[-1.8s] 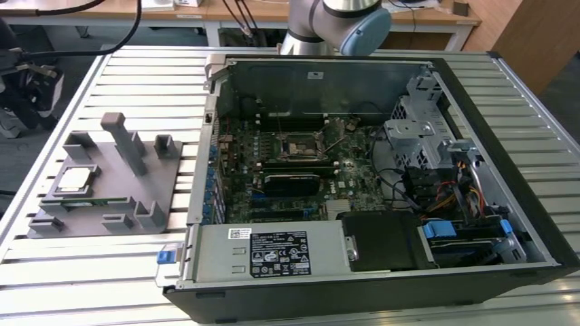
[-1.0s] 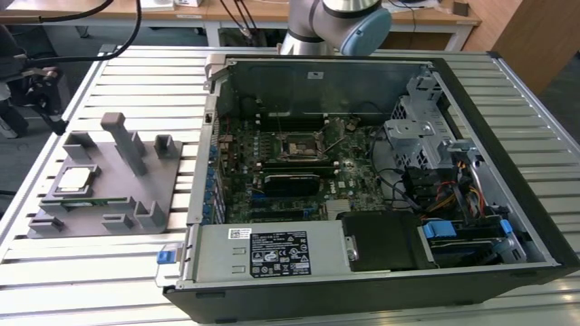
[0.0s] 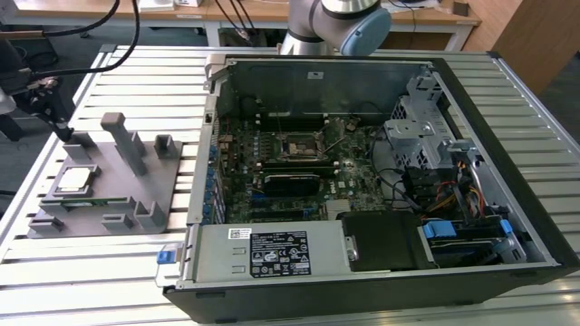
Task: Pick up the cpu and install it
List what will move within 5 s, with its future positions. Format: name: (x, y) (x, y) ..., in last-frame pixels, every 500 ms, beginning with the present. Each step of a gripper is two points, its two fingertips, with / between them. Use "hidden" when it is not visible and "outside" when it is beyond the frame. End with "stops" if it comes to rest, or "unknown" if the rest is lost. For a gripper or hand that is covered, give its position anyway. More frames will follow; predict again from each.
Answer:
gripper: (70, 146)/(27, 146) (73, 149)/(30, 150) (75, 153)/(33, 154) (78, 157)/(37, 157) (79, 160)/(39, 160) (79, 161)/(39, 162) (80, 162)/(40, 162) (81, 163)/(41, 164) stops

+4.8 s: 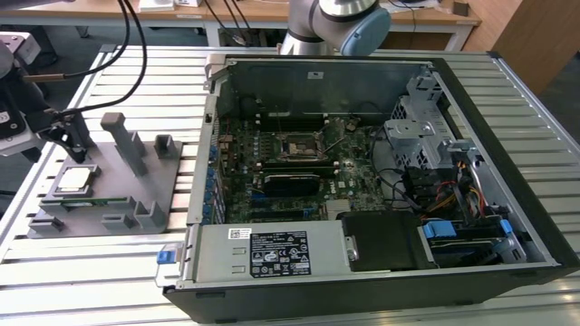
gripper: (83, 165)/(43, 166) (83, 166)/(45, 167) (85, 168)/(46, 168) (87, 170)/(48, 171) (87, 172)/(49, 174) (89, 174)/(51, 176) (90, 177)/(53, 178) (91, 178)/(54, 179) stops

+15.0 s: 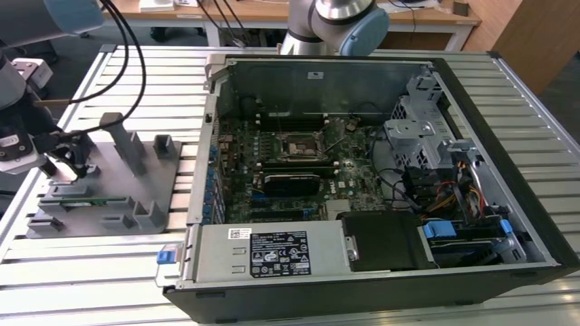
silver square CPU: (64, 172) (64, 171) (63, 171) (62, 170) (61, 169) (60, 168) (59, 167) (58, 165) (56, 163) (54, 161) (53, 160)
gripper: (84, 179)/(57, 179) (83, 179)/(57, 178) (83, 178)/(56, 178) (82, 177)/(55, 177) (81, 177)/(55, 176) (80, 176)/(54, 175) (79, 174)/(52, 174) (78, 172)/(50, 172) (76, 171)/(49, 170) stops

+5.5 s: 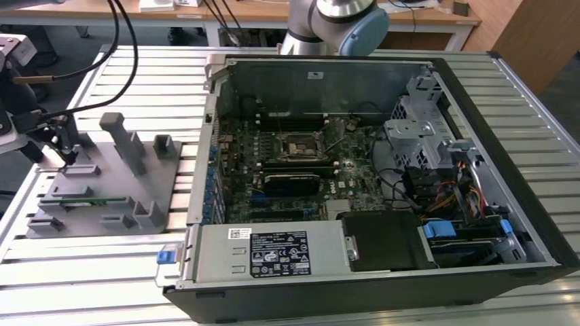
silver square CPU: (52, 158) (50, 157) (49, 156) (48, 155) (47, 154) (44, 152) (41, 149) (38, 146) (35, 143) (32, 140) (29, 138)
gripper: (73, 167)/(45, 166) (72, 166)/(44, 165) (71, 165)/(43, 164) (70, 163)/(42, 163) (68, 161)/(40, 161) (66, 159)/(38, 158) (64, 156)/(35, 155) (61, 153)/(32, 152) (59, 150)/(29, 149) (57, 147)/(27, 147) (55, 145)/(24, 144)

